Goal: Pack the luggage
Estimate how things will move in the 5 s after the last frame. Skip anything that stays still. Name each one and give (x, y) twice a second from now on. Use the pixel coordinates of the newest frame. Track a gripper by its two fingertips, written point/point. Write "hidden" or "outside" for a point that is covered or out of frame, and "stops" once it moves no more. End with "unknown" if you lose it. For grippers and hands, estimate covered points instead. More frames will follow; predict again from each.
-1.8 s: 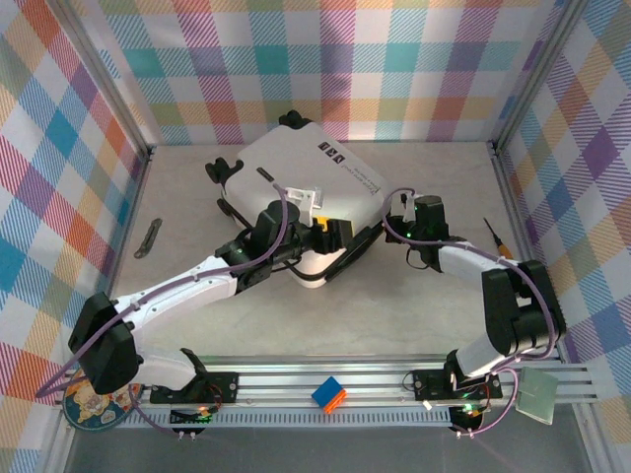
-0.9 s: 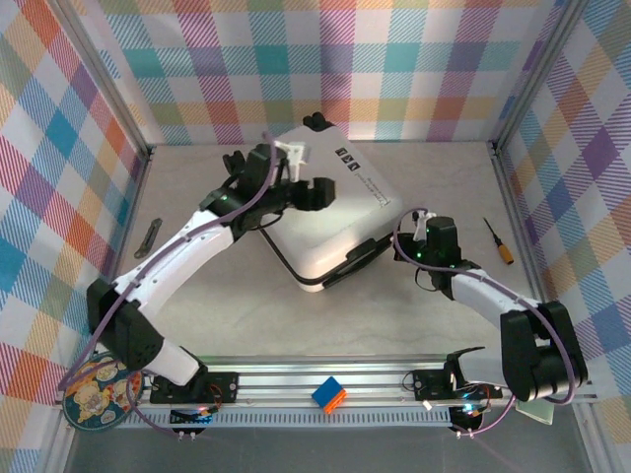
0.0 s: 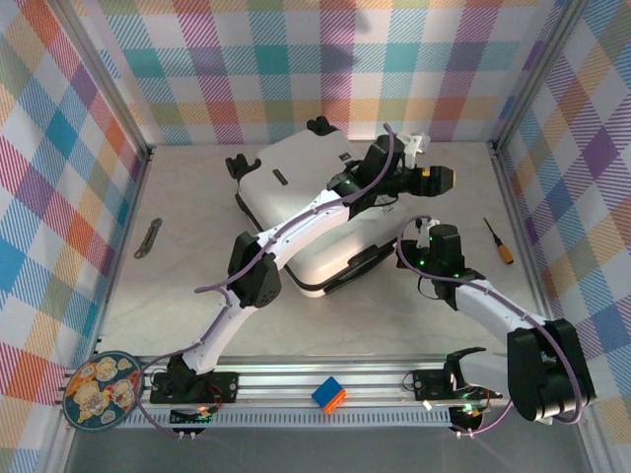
robot's left gripper: (430, 175)/(454, 178) (426, 186)/(450, 188) (414, 191)/(437, 194) (411, 194)/(434, 197) (338, 210)/(368, 215) (247, 198)/(278, 189) (228, 182)/(253, 166) (239, 174)/(253, 159) (250, 156)/(258, 148) (261, 140)/(271, 133) (234, 127)/(252, 118)
robot's right gripper: (400, 244)/(401, 244) (400, 246)/(401, 246) (401, 244)/(401, 244) (405, 244)/(405, 244) (405, 245)/(406, 245) (406, 245)/(406, 245) (406, 246)/(406, 246) (406, 246)/(406, 246) (404, 247)/(405, 247) (390, 253)/(391, 253) (390, 253)/(390, 253)

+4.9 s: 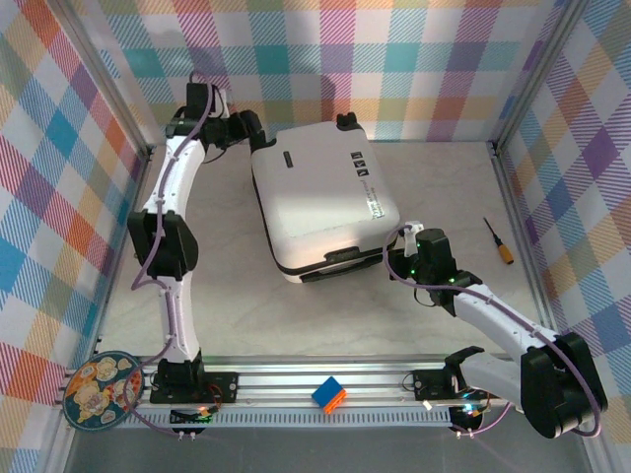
white hard-shell suitcase: (322, 200) (322, 200) (322, 200) (322, 200) (322, 200) (322, 200) (318, 200) (315, 200) (313, 199) (308, 198) (308, 197)
robot's left gripper: (239, 135)/(257, 126) (312, 130)/(334, 127) (407, 177)/(428, 181) (420, 180)/(439, 182) (414, 183)/(434, 186) (411, 192)/(429, 196) (401, 199)/(418, 205) (415, 196)/(433, 198) (409, 199)/(427, 202) (403, 210)/(420, 215) (397, 210)/(412, 215)
robot's right gripper: (390, 253)/(390, 253) (389, 253)/(390, 253) (390, 254)/(390, 254) (390, 254)/(390, 254) (395, 252)/(395, 252) (396, 250)/(397, 250) (387, 254)/(387, 254) (384, 256)/(384, 256) (382, 257)/(383, 256) (377, 254)/(377, 254) (376, 253)/(376, 253)

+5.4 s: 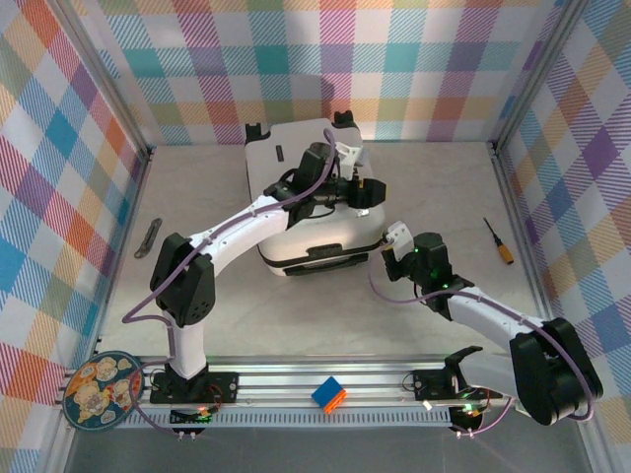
white hard-shell suitcase: (314, 195) (305, 196) (299, 199) (297, 202) (293, 202) (289, 199) stops
robot's left gripper: (370, 190)/(385, 193) (370, 185)/(387, 187) (406, 193)/(423, 195) (393, 218)/(411, 220) (390, 222)/(407, 224) (386, 217)/(403, 218) (381, 206)/(399, 207) (377, 204)/(395, 206) (377, 202)/(393, 203) (376, 200)/(392, 201) (362, 162)/(385, 164)
robot's right gripper: (385, 245)/(385, 245) (373, 250)/(374, 250) (361, 262)/(361, 262) (363, 264)/(363, 264) (366, 256)/(366, 256) (361, 247)/(362, 247) (359, 244)/(359, 244) (361, 245)/(362, 245) (360, 240)/(360, 240) (361, 236)/(361, 236) (388, 227)/(399, 224)

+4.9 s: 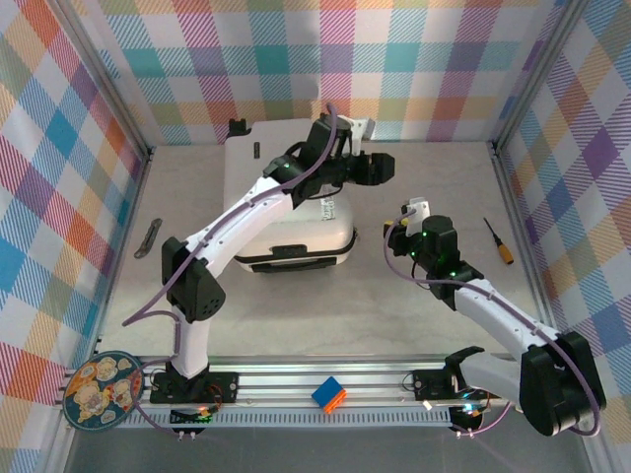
white hard-shell suitcase: (288, 194) (288, 194) (288, 194) (288, 194) (293, 190) (343, 180) stops
robot's left gripper: (372, 165)/(393, 166) (232, 171)/(263, 167) (208, 204)/(237, 198) (218, 201)/(242, 195) (232, 195)/(252, 190) (285, 182)/(303, 179) (287, 182)/(310, 180) (238, 158)/(273, 154) (203, 203)/(240, 196) (181, 231)/(217, 220) (176, 244)/(209, 233)
robot's right gripper: (387, 223)/(397, 221) (376, 216)/(402, 213) (340, 188)/(366, 187) (328, 192)/(351, 191) (332, 191)/(353, 190) (383, 185)/(403, 190) (387, 185)/(410, 190) (418, 181)/(451, 187) (447, 208)/(482, 221) (443, 231)/(475, 243) (431, 231)/(463, 240)

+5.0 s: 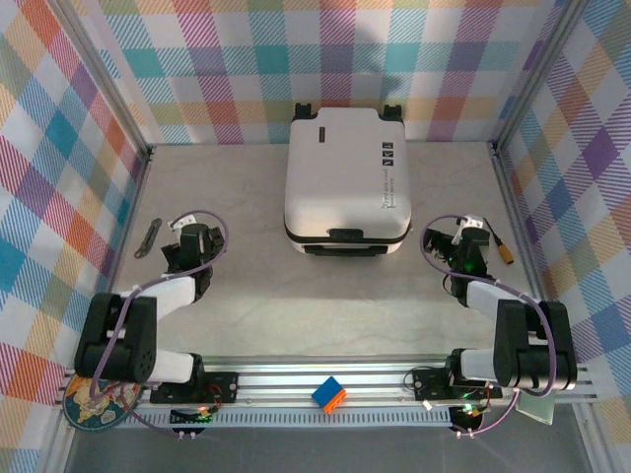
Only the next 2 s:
robot's left gripper: (176, 245)/(209, 233) (190, 240)/(223, 233) stops
robot's right gripper: (432, 231)/(463, 240) (419, 229)/(451, 230) stops

